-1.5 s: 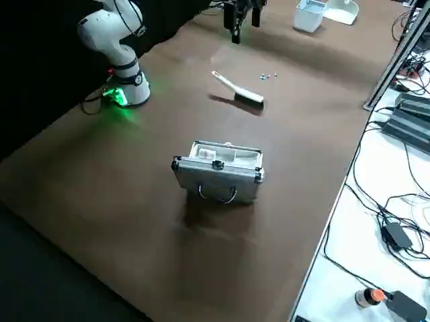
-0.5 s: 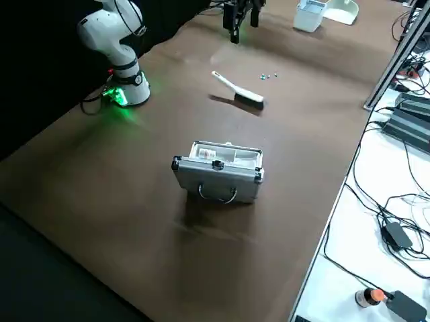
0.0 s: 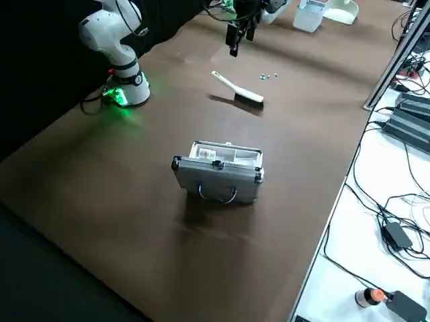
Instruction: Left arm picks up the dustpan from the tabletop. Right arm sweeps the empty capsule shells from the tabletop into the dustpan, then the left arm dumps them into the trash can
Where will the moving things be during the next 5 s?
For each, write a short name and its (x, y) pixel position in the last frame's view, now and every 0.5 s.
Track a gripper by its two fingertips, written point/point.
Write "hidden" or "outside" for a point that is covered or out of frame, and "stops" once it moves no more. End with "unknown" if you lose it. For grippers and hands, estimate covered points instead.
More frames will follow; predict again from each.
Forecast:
robot's right gripper: (235, 55)/(249, 40) (237, 59)/(248, 44) (231, 69)/(241, 55) (234, 72)/(244, 61) (232, 73)/(242, 62) (224, 77)/(233, 68) (220, 83)/(228, 74) (220, 85)/(227, 77) (223, 87)/(229, 79) stops

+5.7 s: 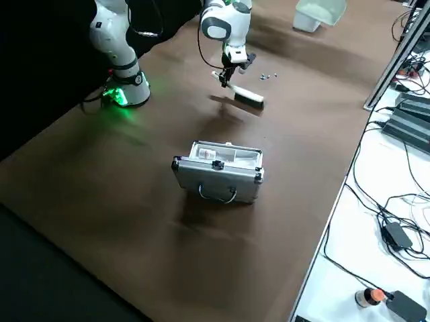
white hand brush: (241, 93) (241, 93) (245, 89) (249, 86) (253, 80) (258, 75) (263, 72) (266, 68) (267, 63) (266, 55) (271, 51)
pale green dustpan: (322, 6) (309, 23) (298, 35) (288, 46) (282, 53) (281, 55) (281, 55) (281, 56) (281, 56) (281, 56) (284, 56)
robot's left gripper: outside (330, 3)/(325, 1) (314, 22)/(309, 20) (306, 29)/(301, 27) (303, 32)/(298, 31) (301, 36)/(296, 34) stops
robot's right gripper: (224, 87)/(227, 83) (224, 87)/(227, 84) (226, 86)/(229, 83) (232, 80)/(235, 77) (239, 72)/(241, 69) (243, 67)/(246, 66) (248, 65)/(251, 64) (251, 62)/(253, 60) (251, 59)/(253, 57) (250, 50)/(252, 48) (253, 47)/(255, 45)

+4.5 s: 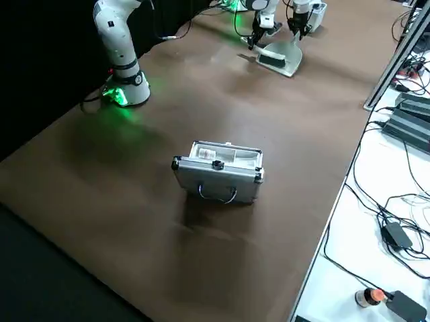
white hand brush: (266, 54) (271, 51) (276, 47) (283, 44) (288, 48) (277, 66) (265, 85) (257, 96) (250, 98) (244, 97) (236, 94)
pale green dustpan: (281, 56) (285, 56) (288, 56) (293, 55) (301, 48) (314, 34) (328, 19) (337, 9) (342, 4) stops
robot's left gripper: (301, 37)/(296, 35) (301, 37)/(296, 35) (303, 36)/(298, 35) (310, 37)/(304, 35) (316, 34)/(310, 32) (329, 24)/(323, 22) (341, 11)/(335, 10) (349, 0)/outside outside outside outside
robot's right gripper: (250, 50)/(252, 48) (253, 47)/(256, 44) (260, 42)/(263, 39) (266, 36)/(269, 34) (274, 36)/(278, 34) (271, 50)/(275, 47) (247, 74)/(250, 71) (234, 85)/(237, 82) (228, 90)/(231, 86) (225, 91)/(228, 88) (219, 80)/(222, 77)

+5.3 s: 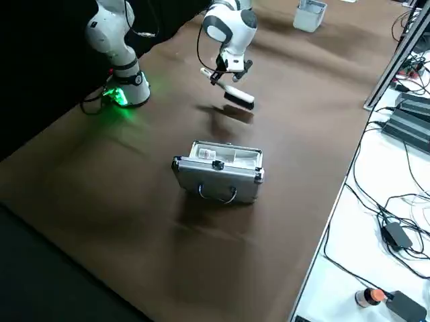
pale green dustpan: (341, 0) (337, 0) (333, 0) (326, 0) hidden hidden hidden hidden hidden hidden hidden
robot's right gripper: (213, 83)/(216, 80) (215, 84)/(217, 81) (213, 88)/(216, 85) (213, 88)/(216, 84) (211, 90)/(220, 80) (227, 84)/(238, 72) (249, 73)/(261, 59) (252, 53)/(265, 38) (250, 20)/(263, 5) (245, 22)/(258, 8) (246, 14)/(259, 1)

